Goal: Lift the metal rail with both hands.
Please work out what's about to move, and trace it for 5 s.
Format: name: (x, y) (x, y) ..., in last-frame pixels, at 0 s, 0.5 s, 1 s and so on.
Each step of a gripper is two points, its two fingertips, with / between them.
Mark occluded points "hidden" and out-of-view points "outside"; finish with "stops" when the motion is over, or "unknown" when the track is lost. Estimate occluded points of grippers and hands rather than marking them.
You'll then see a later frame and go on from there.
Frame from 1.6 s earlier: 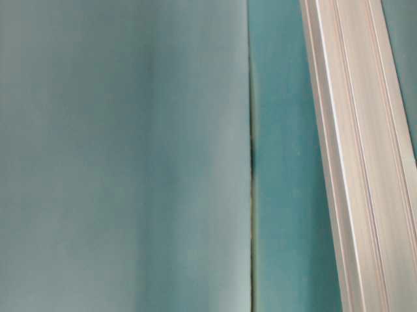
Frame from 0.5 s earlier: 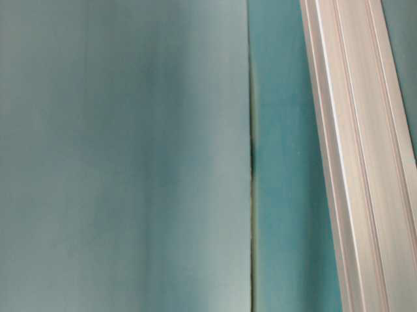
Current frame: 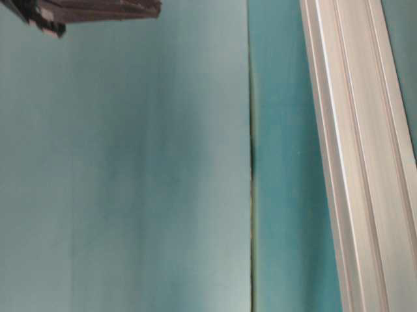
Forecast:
silver aluminium rail: (367, 159) (367, 159) (367, 159) (367, 159) (367, 159) (367, 159) (367, 159) (367, 159) (366, 158) (364, 159) (267, 166)
right black gripper: (160, 12)/(161, 3) (173, 25)/(174, 18) (186, 39)/(187, 32) (212, 46)/(213, 40) (259, 43)/(259, 38) (307, 41)/(306, 35) (337, 38)/(335, 32) (344, 39)/(343, 32) (346, 24)/(350, 6) (346, 21)/(351, 0) (259, 24)/(264, 0)

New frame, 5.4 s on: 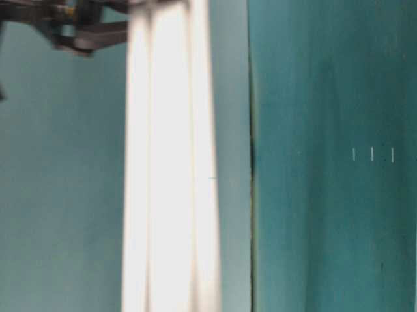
silver aluminium rail: (170, 173) (58, 174) (0, 174) (0, 166) (0, 161) (0, 159) (33, 157) (140, 159) (221, 162) (294, 162) (340, 158)
right black gripper: (173, 27)/(176, 0) (64, 26)/(68, 0) (3, 20)/(7, 1) outside outside outside outside outside outside outside outside
left black gripper: outside outside outside outside outside outside outside (144, 310)/(147, 311) (219, 311)/(222, 311) (291, 311)/(295, 311) (335, 309)/(341, 311)

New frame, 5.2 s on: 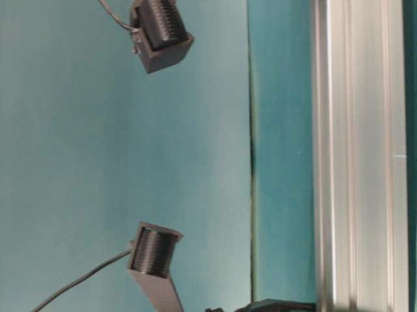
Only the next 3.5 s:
silver aluminium rail: (360, 156) (367, 159) stops

